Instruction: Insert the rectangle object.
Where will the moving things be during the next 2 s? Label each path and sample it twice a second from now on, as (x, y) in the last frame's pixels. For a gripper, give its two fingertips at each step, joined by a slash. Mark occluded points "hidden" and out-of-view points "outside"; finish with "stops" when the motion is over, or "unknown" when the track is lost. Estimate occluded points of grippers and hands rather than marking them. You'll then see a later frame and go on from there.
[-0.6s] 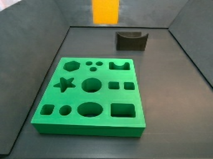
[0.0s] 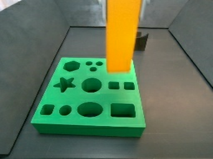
orange rectangular block: (121, 29) (135, 61) (135, 75) (131, 82) (132, 81)
gripper: (134, 20)/(113, 20) (148, 57)/(127, 58) (150, 73)/(126, 74) (143, 80)/(119, 81) (143, 79)/(119, 80)

